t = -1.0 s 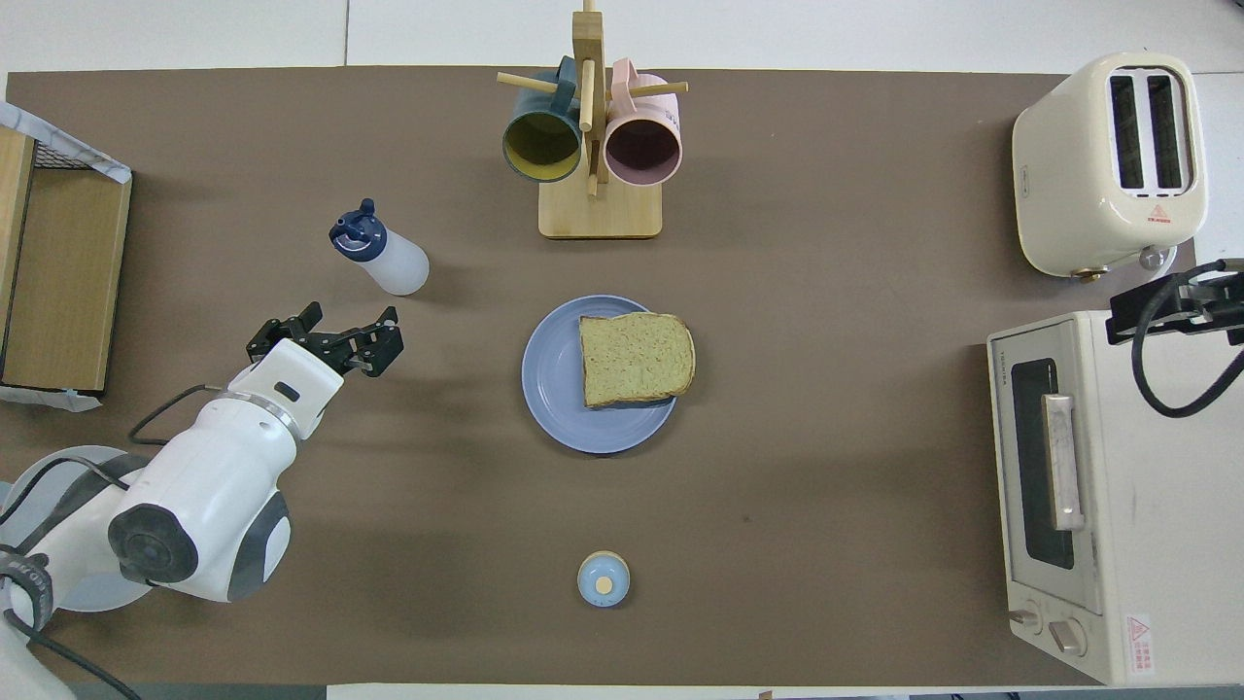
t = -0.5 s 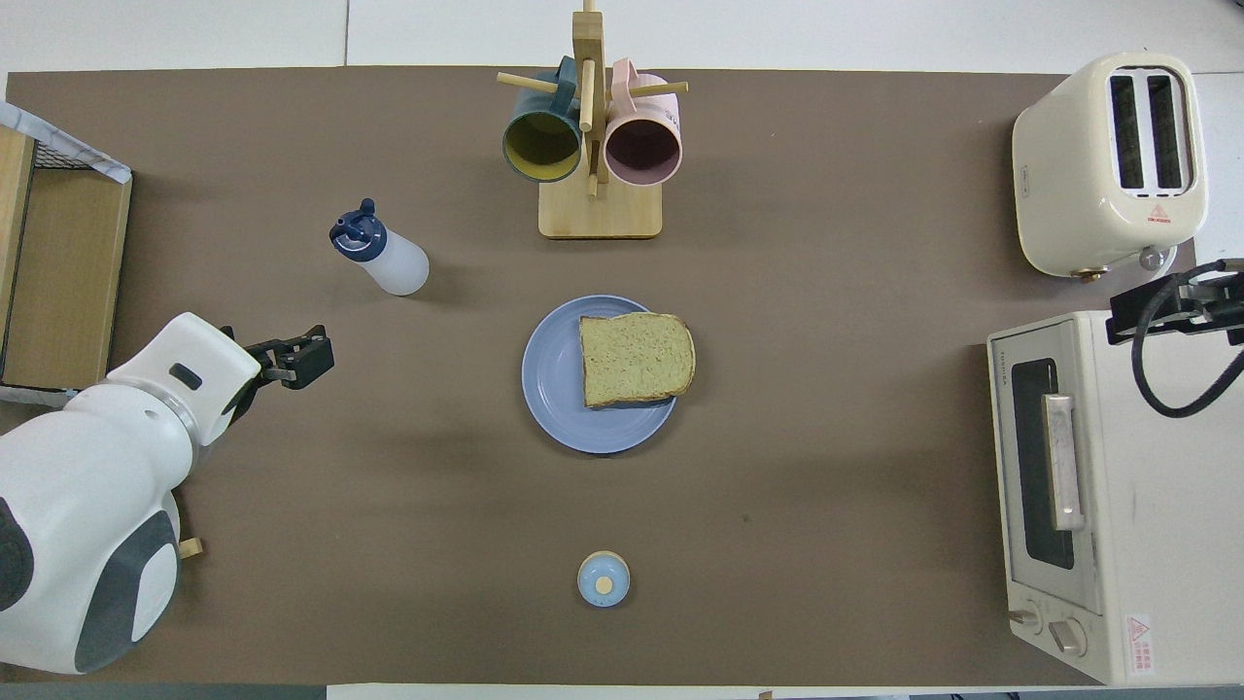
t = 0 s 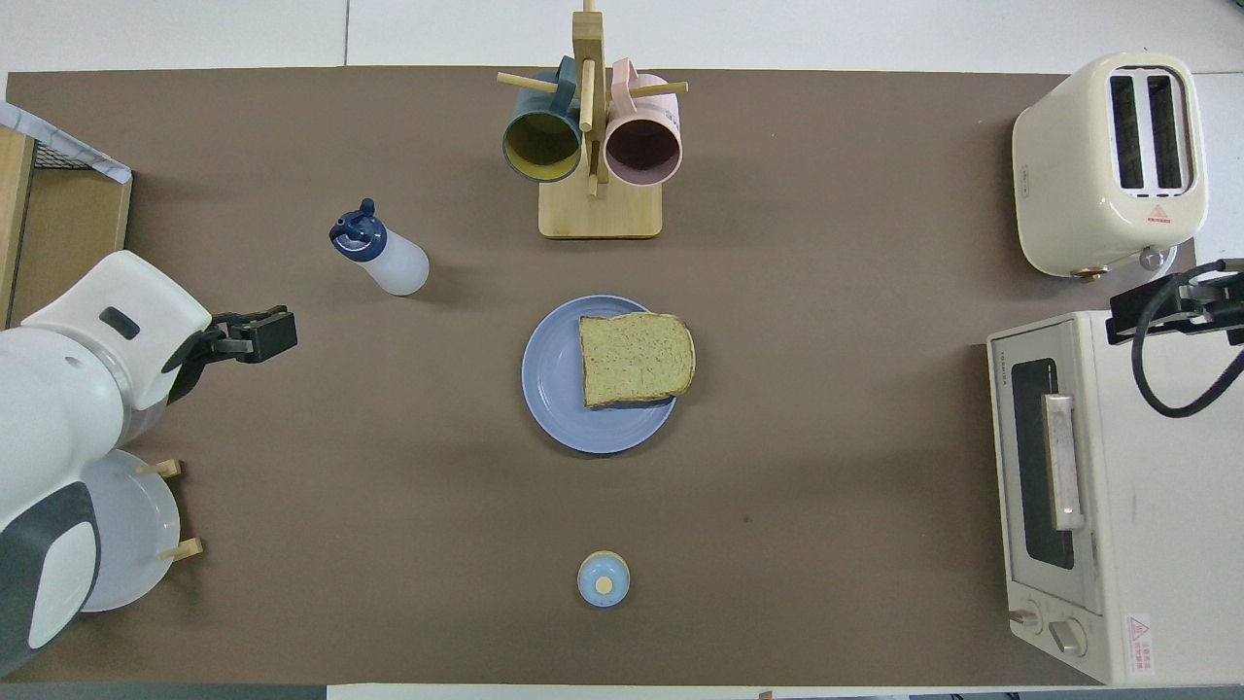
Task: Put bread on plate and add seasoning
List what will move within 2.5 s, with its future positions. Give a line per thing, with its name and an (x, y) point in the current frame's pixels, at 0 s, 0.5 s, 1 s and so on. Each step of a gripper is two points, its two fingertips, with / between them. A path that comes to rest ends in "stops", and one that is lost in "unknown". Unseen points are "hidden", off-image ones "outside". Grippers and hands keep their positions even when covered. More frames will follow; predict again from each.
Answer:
robot's left gripper: (273, 312)/(173, 316) (210, 305)/(96, 315) (149, 298)/(27, 317) (128, 301)/(14, 318) (187, 297)/(82, 309) (194, 314)/(90, 326)

